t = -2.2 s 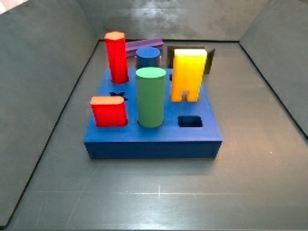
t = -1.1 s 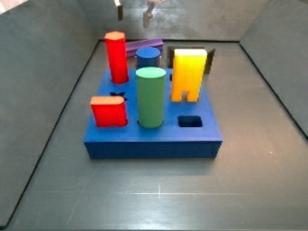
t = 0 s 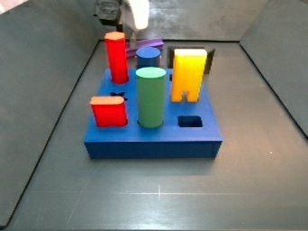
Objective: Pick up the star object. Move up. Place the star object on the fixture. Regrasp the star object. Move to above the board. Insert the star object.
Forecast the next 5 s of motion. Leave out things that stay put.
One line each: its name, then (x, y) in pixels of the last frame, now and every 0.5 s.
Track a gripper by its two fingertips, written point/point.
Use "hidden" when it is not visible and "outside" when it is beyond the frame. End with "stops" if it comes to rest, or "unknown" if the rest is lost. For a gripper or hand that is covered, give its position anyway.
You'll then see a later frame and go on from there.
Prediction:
purple star peg: (142, 48) (142, 48) (142, 48) (143, 49) (143, 49) (144, 45) (145, 40) (145, 30) (145, 20) (144, 8) (143, 1)
gripper: (133, 47)/(121, 38) (135, 50)/(124, 40) (144, 56)/(134, 46) (147, 60)/(137, 49) (143, 56)/(139, 51) (145, 56)/(141, 51) (146, 51)/(142, 46) (146, 40)/(142, 35) (146, 29)/(142, 26) (146, 17)/(141, 13) (145, 1)/outside

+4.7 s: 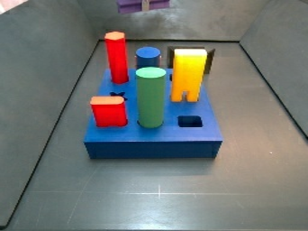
purple star peg: (143, 3) (142, 0) (156, 6) (169, 7) (182, 7) (192, 2) (196, 0) (194, 7) (193, 19) (193, 38) (192, 47)
gripper: (146, 11)/(141, 8) (147, 0)/outside (162, 11)/(152, 9) (176, 14)/(163, 13) (191, 12)/(177, 13) (203, 6)/(188, 8) (204, 6)/(189, 7) (204, 6)/(189, 7) (199, 27)/(185, 26) (199, 47)/(186, 47) (206, 52)/(181, 51)

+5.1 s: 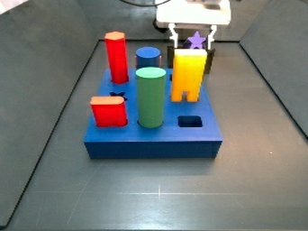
gripper: (208, 51)/(179, 50) (213, 33)/(182, 33) (217, 12)/(184, 12) outside outside outside outside outside outside outside (216, 12)/(182, 11)

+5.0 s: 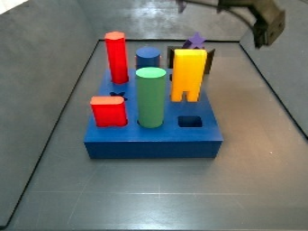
purple star peg: (192, 48) (192, 48) (193, 48) (208, 28) (223, 10) (222, 0) (203, 0) (170, 0) (146, 1) (133, 5) (115, 31)
gripper: (216, 12)/(182, 11) (212, 33)/(181, 33) (204, 48)/(186, 48) (217, 32)/(202, 33) (236, 6)/(219, 6) outside outside outside outside outside (123, 4)/outside

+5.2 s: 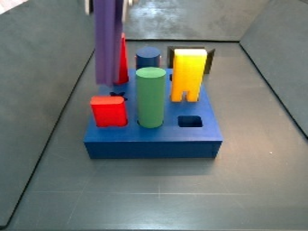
purple star peg: (108, 41) (109, 50) (110, 59) (102, 61) (106, 60) (111, 59) (111, 55) (112, 51) (112, 56) (112, 60) (110, 61)
gripper: (123, 23)/(99, 17) (129, 49)/(109, 42) (125, 47)/(104, 41) (116, 47)/(94, 42) (117, 47)/(98, 40) (127, 47)/(112, 40) (125, 35)/(109, 28) (125, 34)/(108, 27) (121, 41)/(106, 34) (124, 48)/(109, 41) (118, 48)/(104, 41)

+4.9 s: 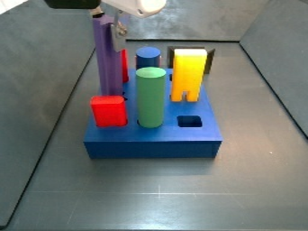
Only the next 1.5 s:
purple star peg: (109, 61) (112, 60) (114, 68) (115, 73)
gripper: (119, 48)/(106, 41) (123, 48)/(108, 41) (125, 50)/(109, 44) (129, 64)/(112, 59)

